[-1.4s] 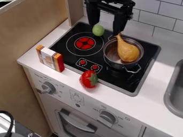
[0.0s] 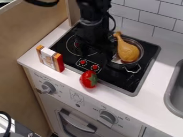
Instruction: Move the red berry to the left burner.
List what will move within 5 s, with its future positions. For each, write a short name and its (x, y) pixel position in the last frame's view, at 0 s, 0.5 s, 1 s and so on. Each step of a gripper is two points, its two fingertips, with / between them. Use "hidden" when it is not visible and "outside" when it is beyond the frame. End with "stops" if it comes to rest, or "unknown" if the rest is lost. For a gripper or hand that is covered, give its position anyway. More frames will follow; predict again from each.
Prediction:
red toy strawberry: (89, 79) (89, 79) (89, 79) (89, 79) (91, 81) (92, 82) (94, 78) (96, 64) (90, 42) (84, 29) (85, 31)
black robot gripper: (84, 56)/(106, 65) (81, 63)/(102, 73) (79, 70)/(99, 81) (76, 77)/(96, 89) (79, 80)/(98, 91) (82, 81)/(99, 91) (84, 77)/(101, 87) (86, 63)/(103, 74) (81, 41)/(97, 50) (76, 29)/(91, 37) (77, 31)/(91, 39)

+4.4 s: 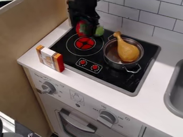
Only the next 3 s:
red toy strawberry: (84, 28) (85, 31) (86, 33) (87, 36) stops
black robot gripper: (76, 29)/(91, 37) (77, 31)/(91, 39) (78, 33)/(92, 41) (79, 35)/(92, 43) (83, 29)/(99, 36) (87, 21)/(107, 28) (89, 17)/(112, 22)

